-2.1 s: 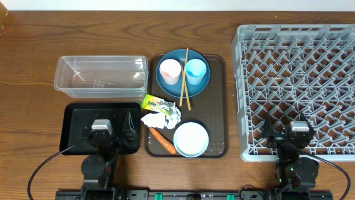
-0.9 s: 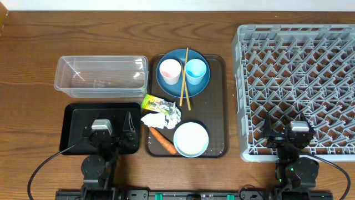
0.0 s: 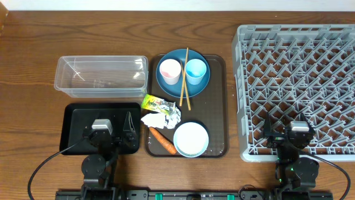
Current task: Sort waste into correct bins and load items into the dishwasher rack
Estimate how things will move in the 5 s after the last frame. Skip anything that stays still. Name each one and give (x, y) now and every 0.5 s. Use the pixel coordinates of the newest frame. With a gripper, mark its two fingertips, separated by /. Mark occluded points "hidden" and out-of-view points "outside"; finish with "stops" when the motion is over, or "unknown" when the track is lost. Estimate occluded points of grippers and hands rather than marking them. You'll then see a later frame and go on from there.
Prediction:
robot's left gripper: (100, 116)/(127, 114) (100, 116)/(127, 114) (100, 116)/(127, 114) (100, 116)/(127, 114) (100, 116)/(127, 114) (110, 117)/(136, 118) (106, 122)/(135, 120) (118, 113)/(139, 106) (124, 111)/(133, 107) (137, 105)/(154, 99) (143, 106)/(158, 101)

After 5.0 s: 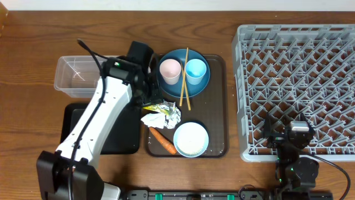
yellow-green snack wrapper: (158, 104) (158, 104) (158, 104) (158, 104) (158, 104) (154, 98) (138, 83) (125, 79) (122, 82) stops
robot's left gripper: (143, 106)/(158, 101) (145, 108)/(159, 102) (153, 107)/(168, 102) (155, 109)/(171, 103) (159, 112)/(167, 109) (155, 103)/(155, 103) (137, 84)/(137, 83) (123, 78)/(123, 77) (111, 84)/(120, 75) (117, 94)/(132, 81) (127, 123)/(150, 111)

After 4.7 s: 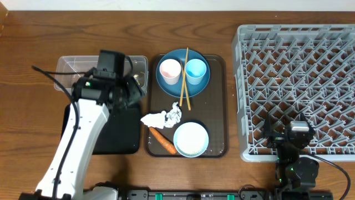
robot's left gripper: (121, 107)/(137, 95) (142, 119)/(160, 112) (159, 119)/(177, 114) (160, 123)/(177, 119) (168, 123)/(185, 120) (167, 121)/(182, 118) (165, 123)/(178, 121) (169, 124)/(170, 124) (166, 110)/(167, 110) (126, 81)/(127, 80) (99, 81)/(101, 78)

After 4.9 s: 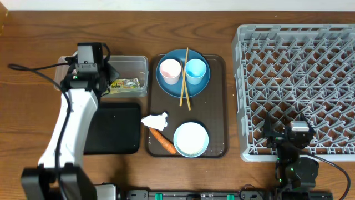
robot's left gripper: (101, 79)/(103, 77) (85, 81)/(97, 64) (108, 110)/(124, 95) (133, 122)/(152, 112) (146, 122)/(164, 114) (147, 122)/(164, 114) (149, 121)/(165, 114) (158, 122)/(161, 121) (160, 108)/(161, 108) (121, 77)/(122, 77) (113, 71)/(115, 70)

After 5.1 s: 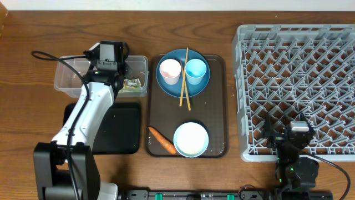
robot's left gripper: (110, 74)/(116, 69) (113, 97)/(127, 84) (130, 138)/(138, 132) (147, 143)/(154, 139) (158, 140)/(160, 139) (155, 141)/(164, 136) (155, 142)/(162, 137) (152, 138)/(160, 131) (153, 142)/(162, 134) (153, 143)/(162, 135) (155, 144)/(164, 136)

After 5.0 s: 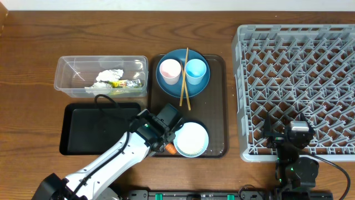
orange carrot: (163, 141) (163, 141) (163, 141) (163, 141) (157, 130) (121, 127) (106, 132) (100, 137) (101, 140) hidden hidden
robot's left gripper: (155, 144)/(164, 136) (159, 146)/(168, 138) (161, 146)/(167, 141) (162, 144)/(165, 142) (159, 132)/(163, 129) (116, 129)/(118, 125) (102, 137)/(104, 133) (97, 142)/(99, 135) (95, 144)/(98, 135) (96, 127)/(102, 117) (122, 124)/(130, 117)

